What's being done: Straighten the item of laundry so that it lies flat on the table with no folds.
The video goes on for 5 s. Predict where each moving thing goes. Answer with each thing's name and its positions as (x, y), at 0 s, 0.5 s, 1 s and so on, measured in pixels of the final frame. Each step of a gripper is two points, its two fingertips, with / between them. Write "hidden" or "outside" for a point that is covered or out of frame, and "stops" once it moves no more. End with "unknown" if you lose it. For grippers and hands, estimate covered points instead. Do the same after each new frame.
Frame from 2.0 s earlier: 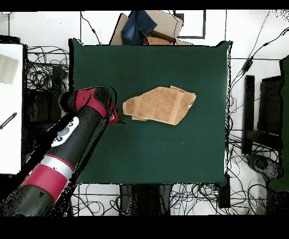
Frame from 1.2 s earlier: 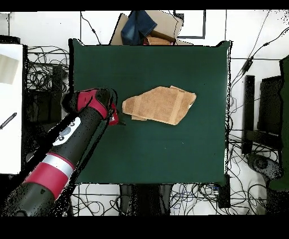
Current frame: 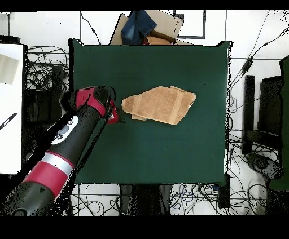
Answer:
gripper: (123, 114)/(125, 120) (123, 112)/(125, 119) (121, 110)/(123, 117) (117, 107)/(120, 114) (116, 105)/(118, 112) (116, 105)/(118, 112) (117, 105)/(119, 112) (118, 106)/(120, 113) (119, 108)/(121, 114) (119, 108)/(121, 114) (121, 111)/(121, 111)

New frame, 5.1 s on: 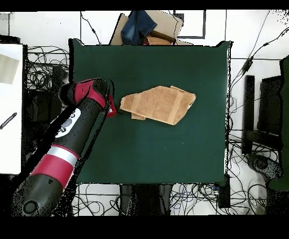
gripper: (121, 111)/(121, 111) (121, 111)/(121, 111) (121, 109)/(123, 116) (121, 107)/(123, 114) (121, 107)/(123, 114) (122, 105)/(124, 112) (123, 103)/(125, 109) stops

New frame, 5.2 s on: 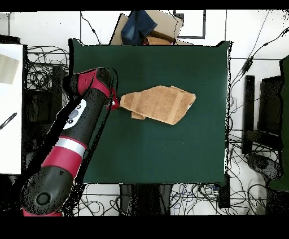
gripper: (123, 101)/(125, 108) (123, 101)/(125, 108) (123, 101)/(125, 108) (122, 101)/(125, 107) (122, 100)/(124, 107) (121, 97)/(123, 104) (120, 94)/(122, 101) (122, 95)/(124, 102) stops

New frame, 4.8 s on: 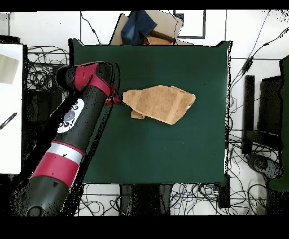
gripper: (122, 95)/(124, 103) (122, 95)/(124, 103) (121, 95)/(123, 103) (119, 95)/(121, 102) (117, 95)/(119, 102) (118, 98)/(120, 105) (120, 103)/(122, 110) stops

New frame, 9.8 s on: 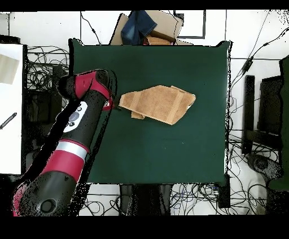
gripper: (118, 100)/(120, 107) (117, 99)/(119, 106) (119, 99)/(121, 106) (120, 98)/(122, 106) (120, 98)/(122, 106) (120, 98)/(122, 106) (121, 101)/(122, 104) (124, 103)/(124, 103) (123, 102)/(124, 103) (123, 99)/(124, 107) (123, 99)/(125, 107)

